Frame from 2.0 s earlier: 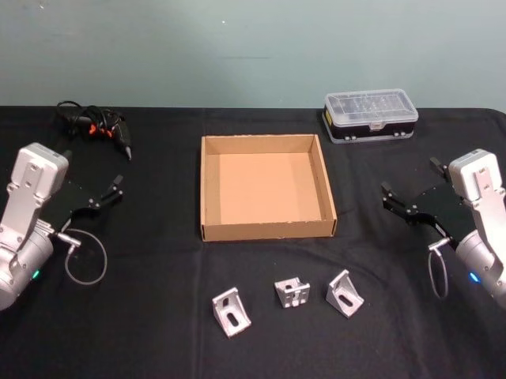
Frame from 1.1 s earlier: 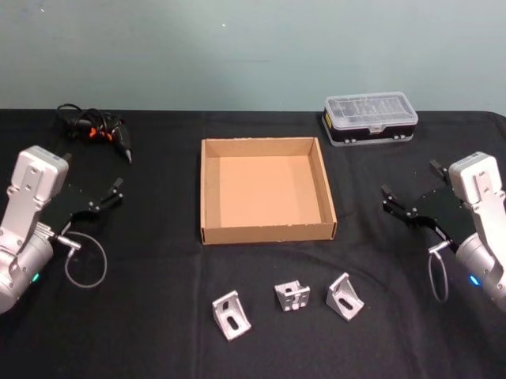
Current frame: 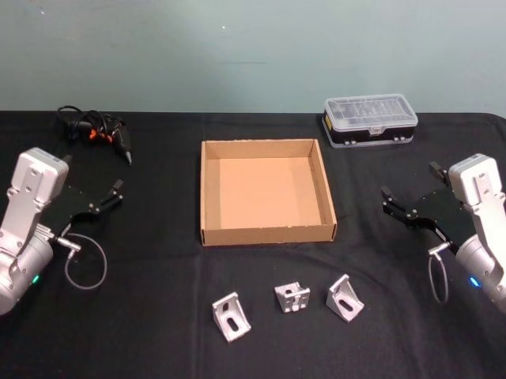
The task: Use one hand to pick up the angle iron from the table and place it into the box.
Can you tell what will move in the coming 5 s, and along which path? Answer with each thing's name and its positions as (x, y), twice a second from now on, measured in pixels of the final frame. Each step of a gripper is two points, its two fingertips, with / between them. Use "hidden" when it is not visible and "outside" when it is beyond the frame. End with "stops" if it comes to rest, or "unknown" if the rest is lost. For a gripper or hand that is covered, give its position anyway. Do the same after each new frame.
robot's right gripper: (387, 188)/(431, 164) (387, 188)/(431, 164) (387, 188)/(431, 164) (390, 188)/(435, 164) (387, 188)/(433, 162) (362, 247)/(400, 212) (346, 301)/(378, 259) (333, 309)/(364, 268) (325, 306)/(355, 267) (320, 304)/(349, 268) (328, 297)/(344, 277)

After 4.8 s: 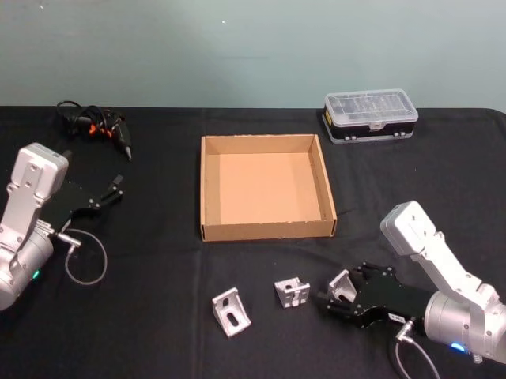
silver angle bracket: (345, 293) (350, 278) (364, 224) (336, 193) (314, 177) (303, 189) (299, 198) stops
robot's right gripper: (323, 300)/(346, 273) (331, 293)/(345, 276) (347, 225)/(364, 209) (322, 177)/(338, 161) (297, 181)/(311, 166) (289, 189)/(302, 174) (284, 192)/(307, 166) (299, 184)/(329, 147) (305, 237)/(323, 186) (313, 310)/(312, 251) (303, 320)/(299, 263)

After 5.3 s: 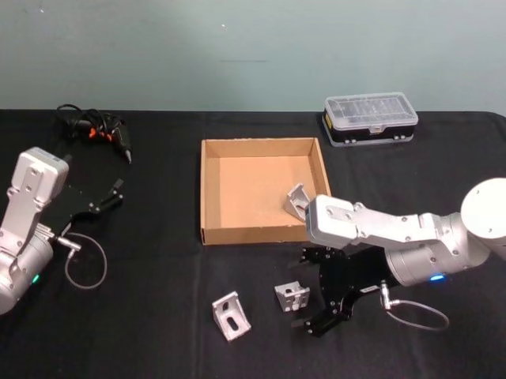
silver angle bracket: (292, 295) (292, 295) (292, 295) (292, 287) (293, 247) (298, 204) (305, 172) (312, 140) (298, 147) (284, 153) (270, 160)
robot's right gripper: (298, 322)/(294, 266) (296, 320)/(293, 270) (297, 306)/(295, 279) (297, 292)/(297, 287) (295, 268)/(295, 263) (315, 167)/(318, 163) (323, 133)/(326, 130) (310, 140)/(313, 138) (299, 149)/(301, 147) (293, 156)/(298, 151) (294, 154)/(314, 135)

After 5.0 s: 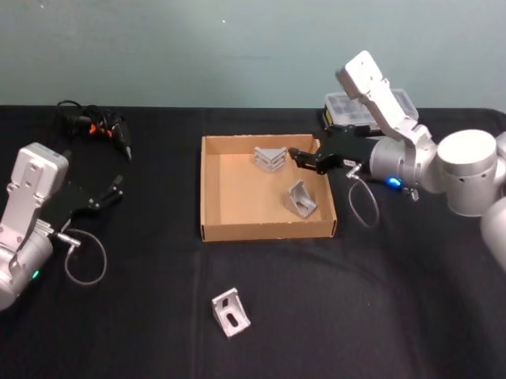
silver angle bracket: (231, 314) (231, 314) (231, 314) (231, 314) (231, 314) (231, 314) (231, 314) (230, 315) (228, 318) (225, 320) (219, 312)
robot's right gripper: (294, 154)/(314, 135) (287, 176)/(314, 139) (266, 214)/(296, 175) (237, 256)/(265, 213) (217, 294)/(240, 245) (215, 312)/(237, 263) (212, 323)/(234, 274) (213, 325)/(235, 276) (214, 318)/(229, 284) (220, 303)/(224, 293) (221, 298)/(223, 293)

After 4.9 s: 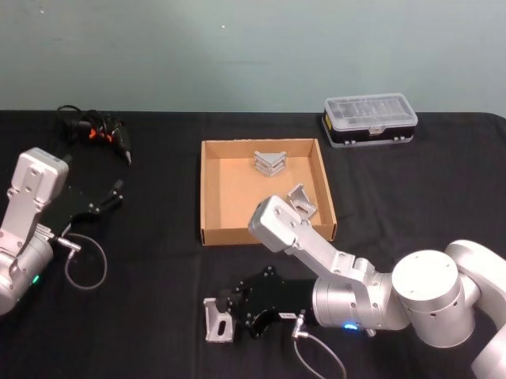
silver angle bracket: (219, 321) (220, 277) (245, 198) (253, 172) (251, 190) (252, 199) (257, 206) stops
robot's right gripper: (222, 299)/(224, 294) (225, 259)/(227, 254) (256, 176)/(260, 172) (258, 156)/(261, 153) (254, 178)/(256, 175) (253, 185)/(256, 182) (251, 184)/(263, 168) (267, 176)/(297, 146) (315, 174)/(355, 147) (324, 177)/(365, 151) (323, 177)/(364, 151)

